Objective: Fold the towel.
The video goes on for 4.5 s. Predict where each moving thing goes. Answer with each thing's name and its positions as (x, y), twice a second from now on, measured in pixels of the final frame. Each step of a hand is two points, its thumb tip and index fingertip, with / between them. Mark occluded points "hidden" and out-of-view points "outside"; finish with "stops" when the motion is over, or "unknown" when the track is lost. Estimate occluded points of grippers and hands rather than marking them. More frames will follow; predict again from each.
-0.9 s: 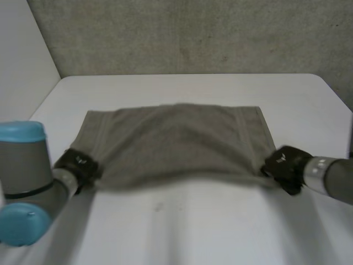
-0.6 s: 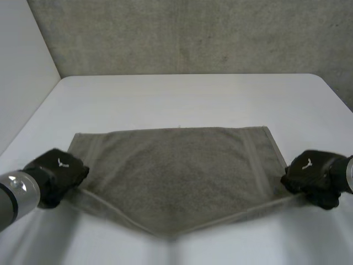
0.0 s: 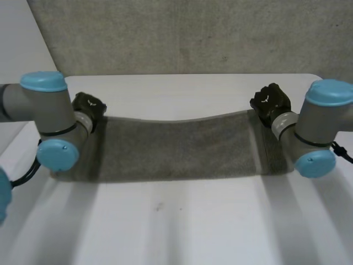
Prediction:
gray towel: (176, 148) (174, 152) (174, 152) (200, 155) (200, 158) (176, 162) (177, 164) (203, 170) (204, 175) (197, 178)
left robot hand: (101, 118)/(105, 109) (99, 113)/(109, 83) (111, 133)/(120, 80) (110, 131)/(117, 75) (105, 127)/(111, 68) (109, 127)/(116, 69) (133, 164)/(141, 128) (133, 160)/(148, 110) (147, 145)/(160, 86) (162, 132)/(171, 70)
right robot hand: (259, 114)/(252, 104) (271, 114)/(255, 76) (285, 169)/(266, 135) (309, 141)/(296, 119) (241, 149)/(233, 137) (166, 174)/(144, 146) (222, 178)/(208, 158) (240, 152)/(230, 139) (232, 154)/(216, 121) (221, 163)/(199, 110)

